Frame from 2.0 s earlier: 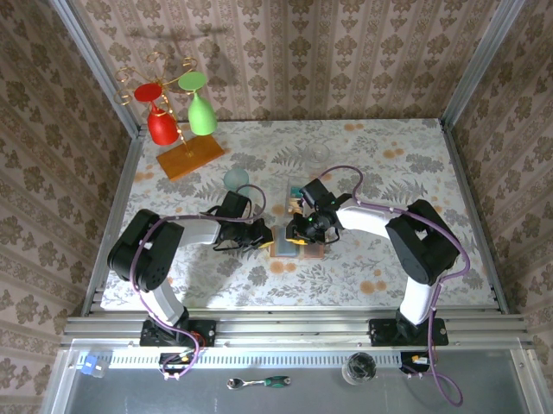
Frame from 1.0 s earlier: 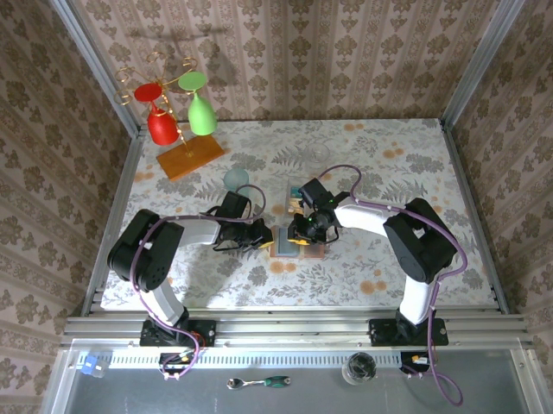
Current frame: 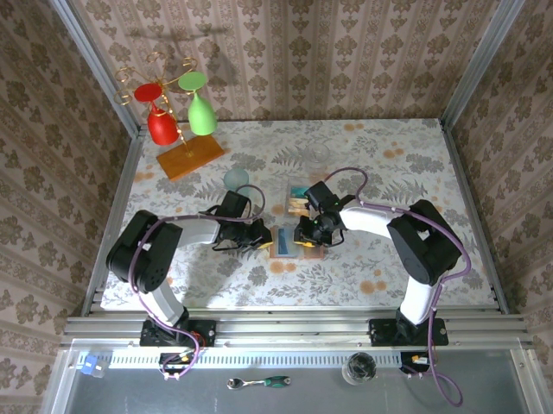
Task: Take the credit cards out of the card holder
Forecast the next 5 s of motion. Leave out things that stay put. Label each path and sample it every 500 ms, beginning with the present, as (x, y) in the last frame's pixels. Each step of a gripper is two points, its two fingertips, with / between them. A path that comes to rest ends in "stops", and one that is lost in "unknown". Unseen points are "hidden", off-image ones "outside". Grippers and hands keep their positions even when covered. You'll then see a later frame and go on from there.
robot's left gripper: (271, 242)/(272, 241) (279, 235)/(283, 232) (283, 237)/(288, 234) (285, 238)/(290, 236) (286, 235)/(291, 233) (289, 236)/(294, 234) (289, 236)/(295, 233) (294, 235)/(299, 233) (309, 228)/(315, 225) (312, 232)/(320, 229) (307, 231)/(315, 227)
robot's right gripper: (297, 240)/(302, 242) (298, 241)/(303, 242) (299, 241)/(304, 242) (301, 241)/(305, 243) (303, 242)/(306, 243) (305, 242)/(308, 243) (306, 242)/(308, 243) (305, 237)/(309, 238) (326, 226)/(333, 228) (329, 235)/(340, 239) (326, 239)/(334, 242)

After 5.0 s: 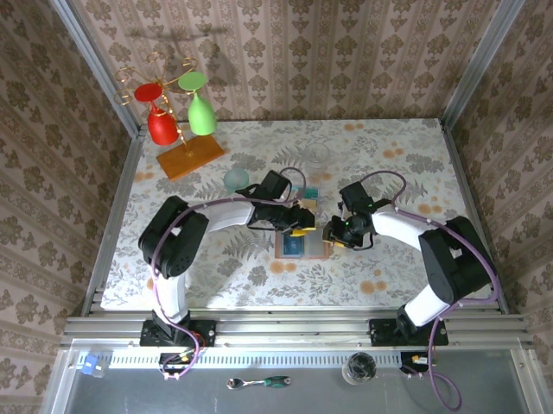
brown card holder: (302, 243) (295, 242) stops
blue credit card: (292, 242) (284, 242) stops
robot's left gripper: (307, 231)/(315, 228) (288, 223)/(295, 219) (269, 227)/(276, 224) (266, 237)/(270, 235) (270, 237)/(271, 236) (270, 242)/(271, 241) (270, 242)/(271, 241) (271, 237)/(273, 236) (270, 242)/(273, 240) stops
robot's right gripper: (326, 239)/(334, 242) (323, 238)/(326, 239) (320, 240)/(322, 241) (320, 234)/(327, 236) (300, 229)/(304, 231) (289, 240)/(293, 241) (289, 242)/(296, 245) (289, 238)/(296, 241) (287, 236)/(293, 239) stops

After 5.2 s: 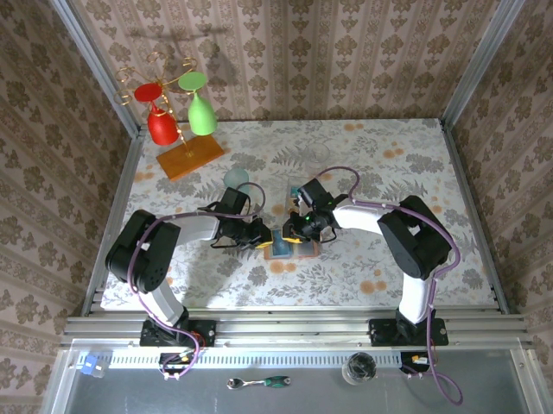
robot's right gripper: (284, 237)/(288, 238) (286, 237)/(291, 238) (288, 234)/(293, 236) (293, 234)/(298, 236) (293, 234)/(298, 236) (291, 234)/(296, 236) (289, 235)/(294, 237) (291, 237)/(296, 239) (291, 238)/(296, 240) (290, 237)/(292, 238) (298, 237)/(299, 237)

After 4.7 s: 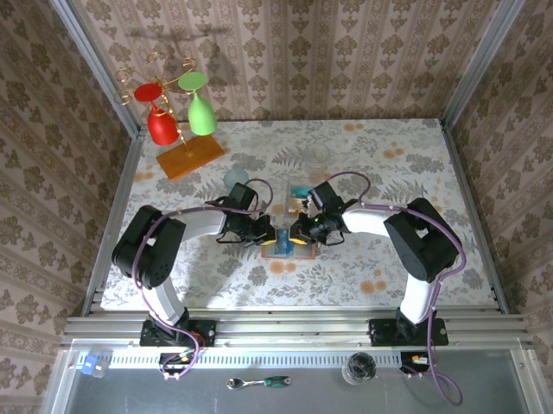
blue credit card: (286, 241) (296, 237) (305, 230) (311, 210) (312, 198) (310, 190) (308, 182) (307, 179) (305, 180) stops
robot's left gripper: (275, 240)/(275, 240) (275, 240)/(275, 240) (274, 238)/(275, 237) (268, 232)/(270, 231) (260, 235)/(262, 233) (257, 233)/(259, 232) (254, 234)/(256, 233) stops
robot's right gripper: (291, 238)/(293, 238) (301, 234)/(302, 235) (309, 223)/(309, 223) (316, 204)/(316, 204) (314, 182)/(314, 182) (309, 174)/(309, 174) (307, 175)/(307, 175) (306, 172)/(306, 172) (304, 179)/(306, 174) (303, 172)/(304, 170) (302, 174)/(302, 172)

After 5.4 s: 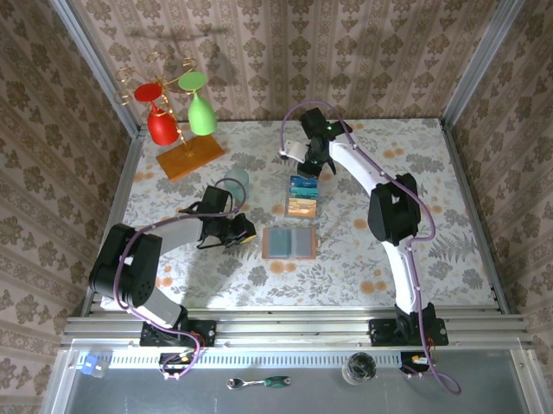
robot's left gripper: (253, 235)/(255, 234) (261, 239)/(263, 238) (265, 241)/(266, 241) (265, 244)/(266, 244) (266, 245)/(266, 244) (266, 244)/(266, 244) (266, 244)/(266, 244) (265, 245)/(266, 244) (265, 240)/(268, 239) (271, 240)/(276, 238) (272, 241)/(277, 239)
robot's right gripper: (302, 173)/(303, 170) (298, 181)/(301, 178) (295, 199)/(297, 199) (286, 219)/(289, 219) (279, 236)/(286, 237) (277, 239)/(284, 241) (281, 240)/(289, 242) (284, 240)/(291, 241) stops

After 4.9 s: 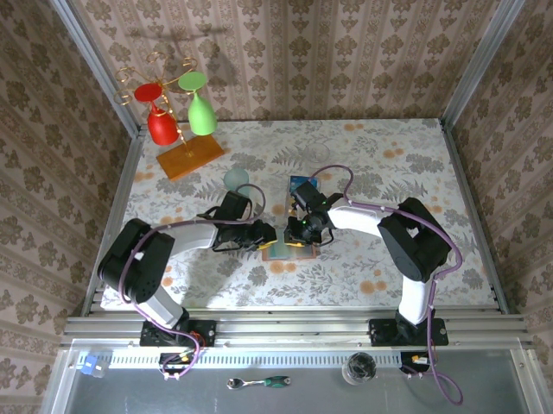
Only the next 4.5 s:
robot's left gripper: (272, 242)/(277, 239) (276, 241)/(280, 238) (283, 234)/(287, 231) (294, 233)/(298, 232) (298, 231)/(304, 228) (293, 227)/(299, 224) (274, 235)/(278, 233) (269, 240)/(272, 238) stops
robot's right gripper: (287, 242)/(291, 243) (288, 242)/(292, 242) (297, 229)/(302, 230) (309, 229)/(314, 230) (312, 229)/(317, 231) (309, 227)/(313, 228) (296, 231)/(300, 232) (287, 236)/(292, 237) (285, 238)/(289, 239) (283, 240)/(287, 242)

